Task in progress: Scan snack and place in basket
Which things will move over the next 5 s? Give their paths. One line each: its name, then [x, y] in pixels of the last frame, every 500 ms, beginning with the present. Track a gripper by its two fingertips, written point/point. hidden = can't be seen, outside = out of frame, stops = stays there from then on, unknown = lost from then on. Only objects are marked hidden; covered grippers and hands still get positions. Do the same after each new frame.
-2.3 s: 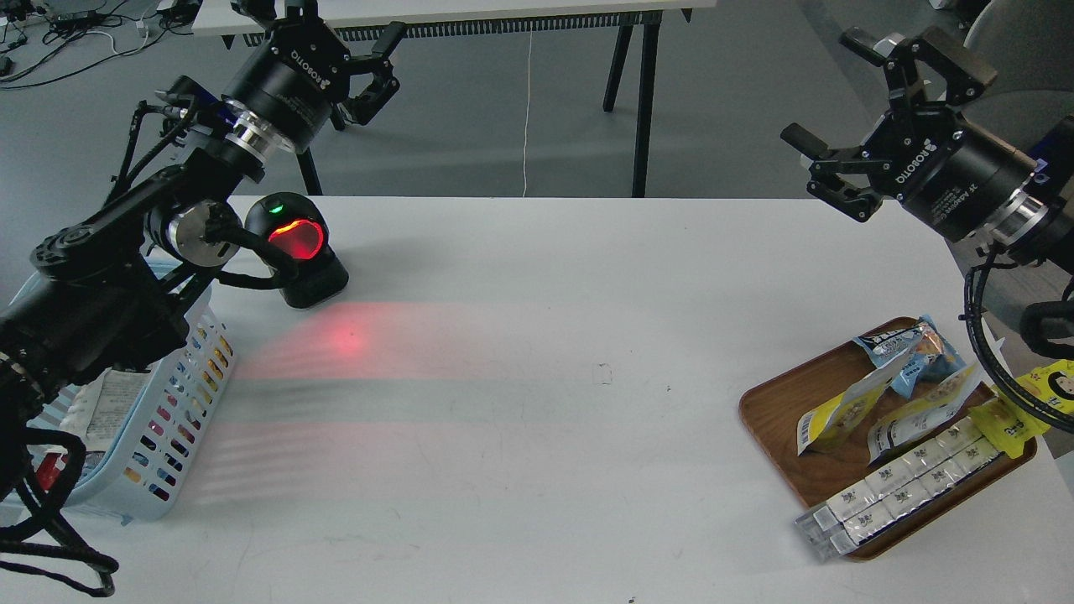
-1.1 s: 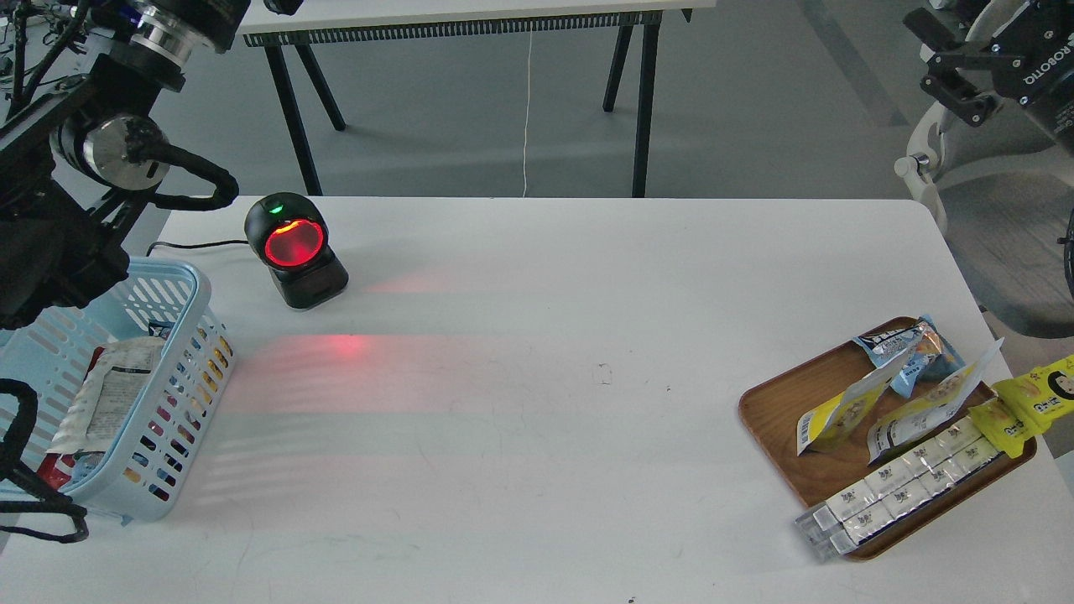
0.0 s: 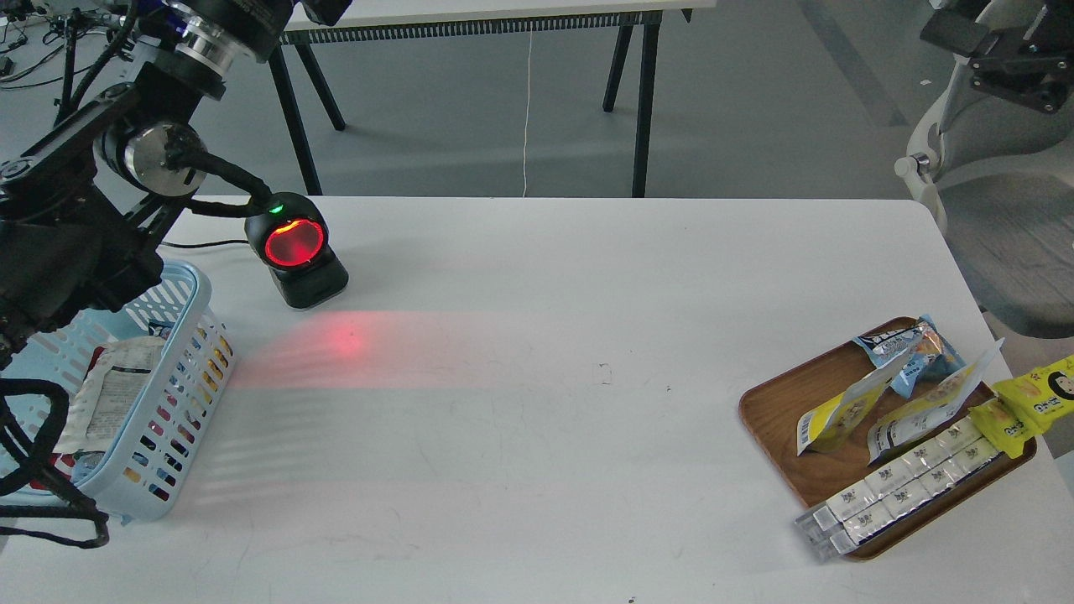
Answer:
robot's right gripper: outside/[926, 32] [856, 87]/[870, 120] outside [852, 155]/[889, 141] [917, 249]/[976, 180] [1043, 50]/outside outside outside outside outside outside

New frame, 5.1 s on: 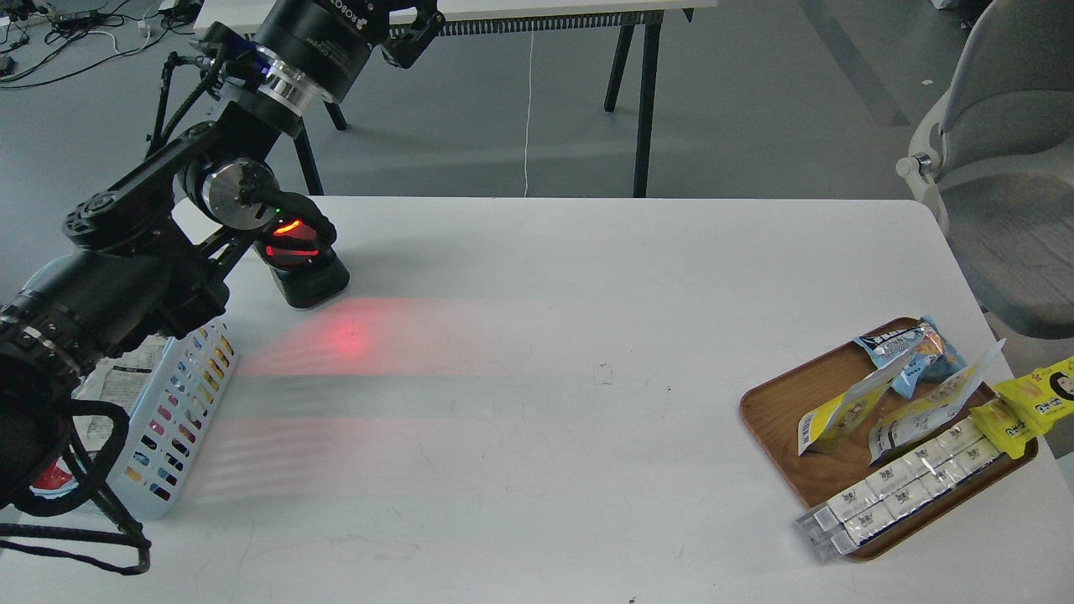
yellow and white snack pouch: [852, 403] [852, 403] [852, 403] [852, 403] [852, 403] [852, 403] [852, 403] [852, 403] [852, 403] [851, 400] [842, 379]
robot's right gripper: outside outside outside [916, 104]/[971, 101] [913, 191]/[976, 129] [886, 257]/[928, 170] [938, 302]/[984, 222] [928, 386]/[960, 310] [891, 386]/[912, 313] [870, 399]/[885, 335] [891, 371]/[895, 357]

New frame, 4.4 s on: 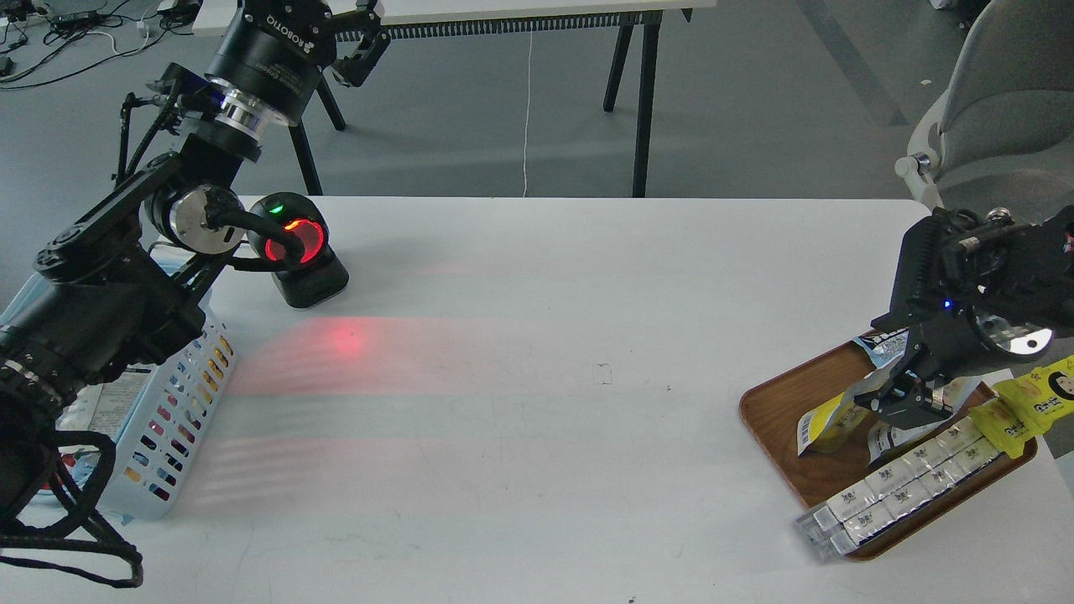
yellow and white snack pouch: [852, 403] [843, 381] [833, 360] [798, 296] [629, 301] [547, 352] [547, 382] [582, 394] [594, 398] stops
robot's left gripper: outside outside outside/[405, 0] outside outside outside outside outside outside/[415, 3] outside outside
robot's right gripper: [868, 401]/[883, 335] [889, 374]/[893, 360] [886, 357]/[886, 357] [867, 300]/[867, 300] [679, 286]/[679, 286] [568, 331]/[568, 331] [585, 377]/[583, 365] [574, 391]/[567, 308] [585, 124]/[624, 52] outside outside

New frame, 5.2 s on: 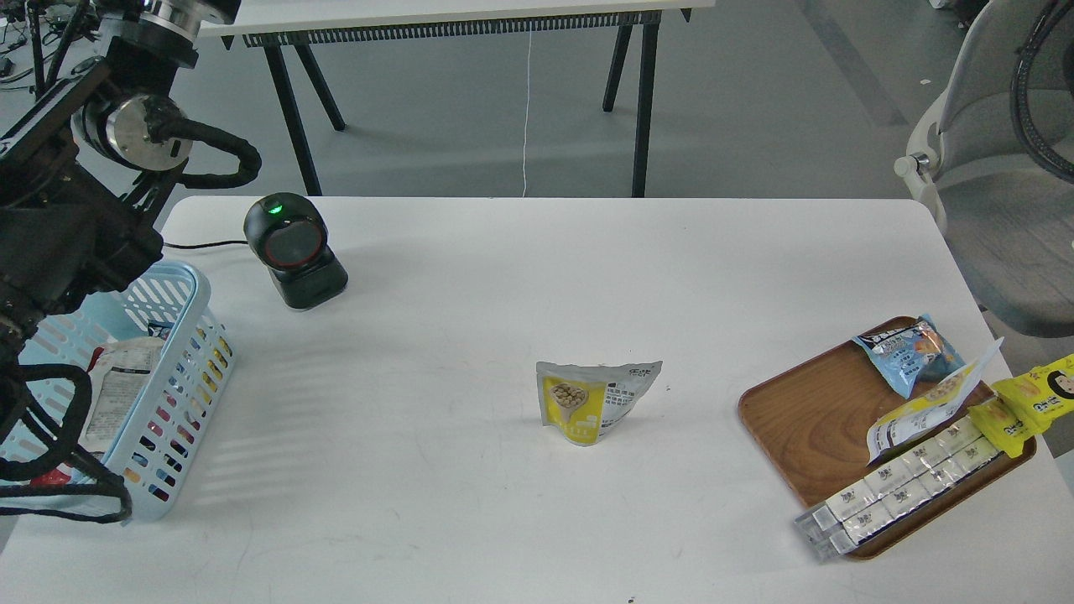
yellow and white snack pouch: [594, 398] [594, 398] [594, 398] [594, 398] [594, 398] [594, 398] [594, 398] [594, 398] [593, 407] [575, 396] [546, 360]
robot's left gripper: outside outside outside/[604, 6] [654, 167]/[592, 149] [630, 250]/[576, 212] [637, 326]/[600, 262] [625, 368]/[594, 304] [623, 405]/[596, 354] [600, 413]/[593, 395] [590, 414]/[590, 414] [575, 356]/[575, 356]

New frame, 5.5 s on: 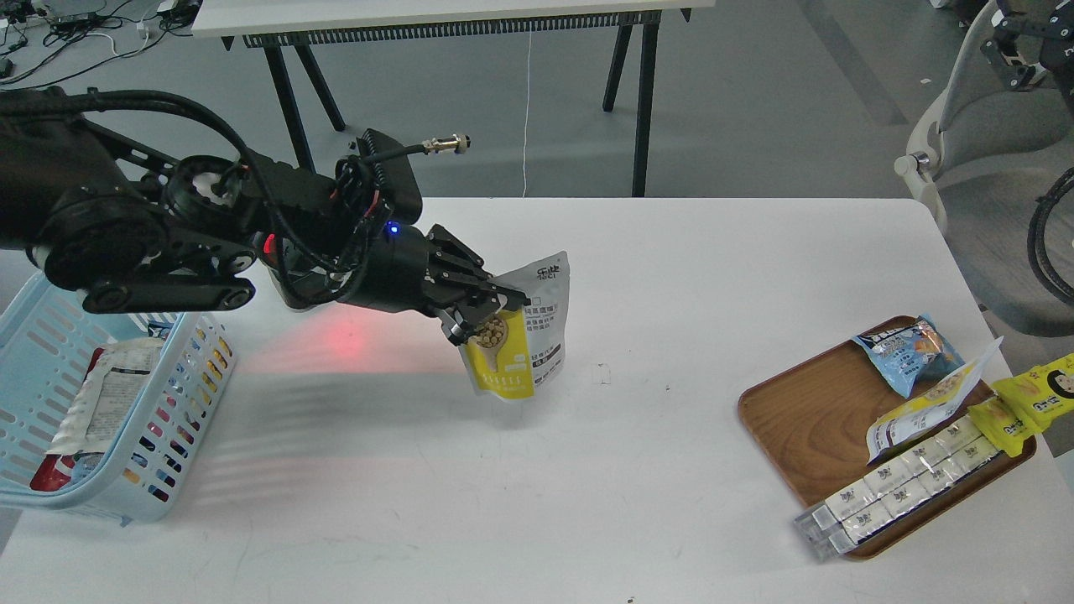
yellow and white snack pouch: [517, 325] [412, 272] [315, 210] [173, 193] [49, 202] [26, 273] [43, 309] [89, 314] [109, 334] [148, 349] [153, 346]
robot's left gripper: [499, 299]/[499, 299] [402, 262]/[402, 262] [306, 188]/[306, 188] [144, 127]/[144, 127] [11, 183]/[11, 183] outside [28, 294]/[28, 294] [80, 290]/[76, 289] [126, 294]/[94, 282] [115, 143]/[58, 140] outside

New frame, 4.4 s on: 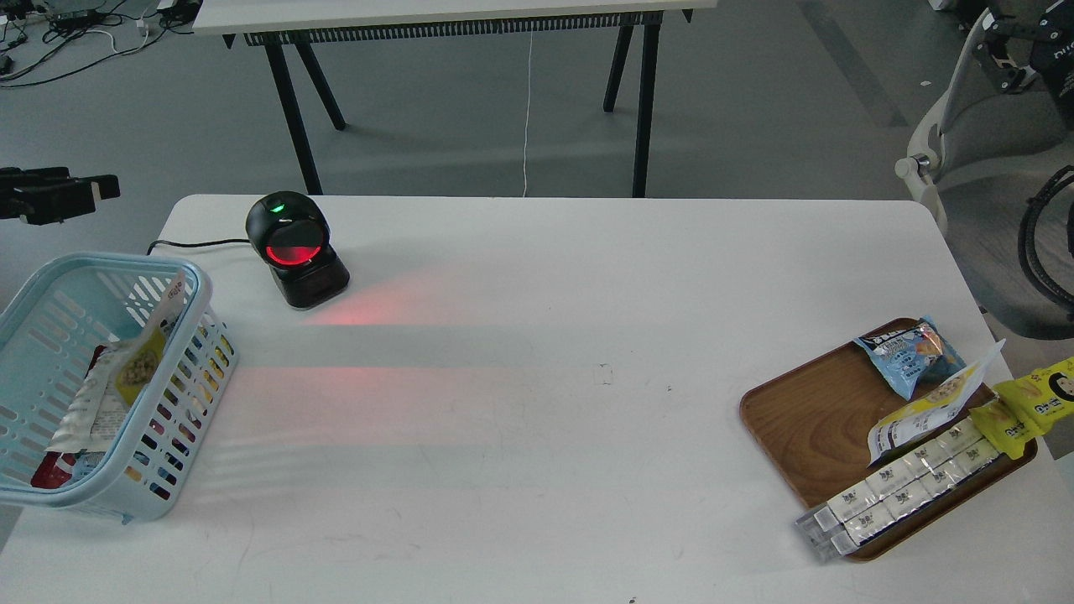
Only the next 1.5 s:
robot's left gripper: [115, 186]/[56, 177] outside outside outside/[369, 18]
robot's right gripper: outside outside outside/[941, 0] outside/[877, 46]

